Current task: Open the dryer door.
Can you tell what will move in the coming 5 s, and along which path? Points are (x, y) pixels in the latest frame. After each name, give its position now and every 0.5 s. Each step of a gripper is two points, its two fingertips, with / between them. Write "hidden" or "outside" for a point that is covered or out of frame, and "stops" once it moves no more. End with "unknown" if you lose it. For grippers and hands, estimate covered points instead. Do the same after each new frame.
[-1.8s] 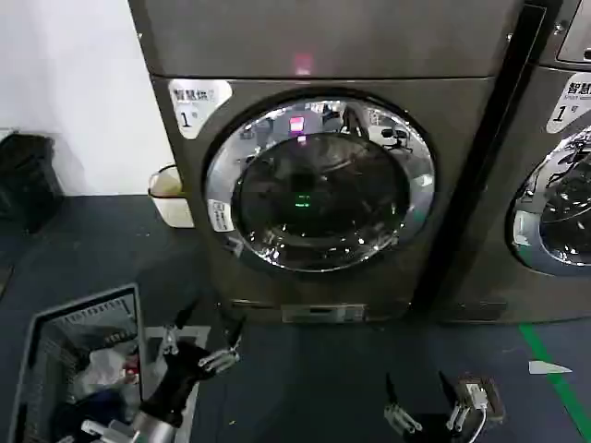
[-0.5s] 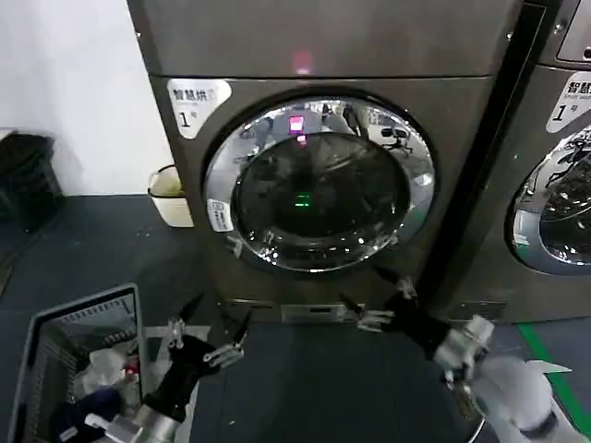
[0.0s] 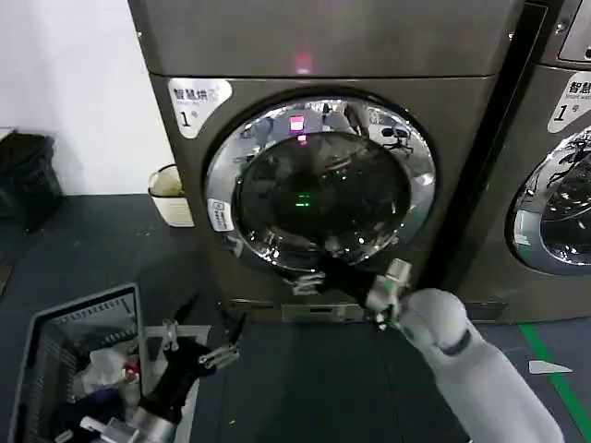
round glass dryer door with chrome rim: (319, 185) (319, 185) (319, 185) (319, 189) (318, 193) (317, 197) (320, 208) (324, 218) (328, 228) (333, 236) (347, 249)
left gripper: (198, 293)/(246, 313) (200, 294)/(248, 312) (203, 295)/(250, 315) (198, 297)/(245, 317) (193, 298)/(240, 320) (188, 299)/(235, 322) (163, 281)/(208, 300) (138, 262)/(181, 278) (146, 246)/(186, 264) (176, 232)/(213, 254) (214, 238)/(249, 268)
right gripper: (272, 269)/(305, 240) (242, 258)/(274, 226) (218, 250)/(249, 217) (212, 262)/(243, 224) (207, 273)/(237, 230) (201, 284)/(231, 237) (220, 318)/(240, 258) (239, 352)/(250, 279) (269, 372)/(271, 296) (307, 383)/(300, 308) (377, 368)/(368, 303)

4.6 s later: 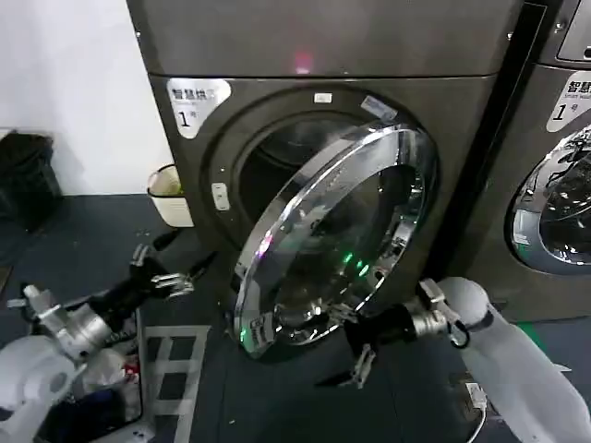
round glass dryer door with chrome rim: (334, 238) (350, 251) (366, 265) (381, 278) (437, 292) (489, 298) (527, 293) (543, 278) (550, 259) (551, 239) (550, 235)
left gripper: (182, 229)/(218, 252) (222, 241)/(256, 272) (261, 253)/(295, 292) (301, 265)/(333, 312) (358, 279)/(386, 328) (415, 287)/(443, 339) (467, 286)/(500, 339) (482, 274)/(516, 327) (477, 260)/(506, 310) (463, 251)/(492, 295) (467, 240)/(502, 286)
right gripper: (315, 385)/(306, 311) (393, 364)/(384, 301) (471, 344)/(463, 291) (549, 323)/(541, 281) outside outside outside outside outside outside outside

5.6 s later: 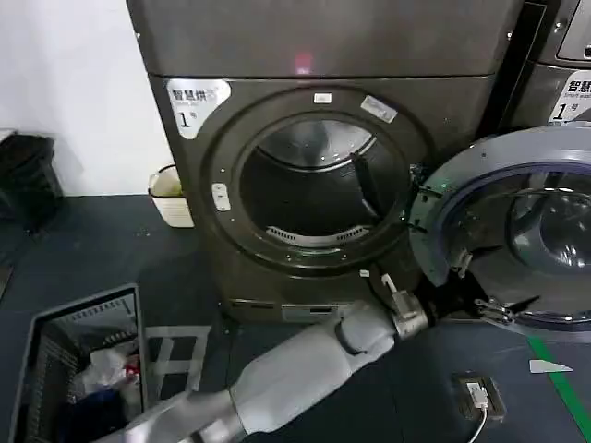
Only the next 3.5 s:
left gripper: (502, 246)/(540, 296) (470, 274)/(495, 334) (336, 300)/(341, 354) (247, 315)/(248, 370) (158, 330)/(155, 386) (94, 350)/(90, 408) (89, 348)/(82, 407) (86, 349)/(77, 408)

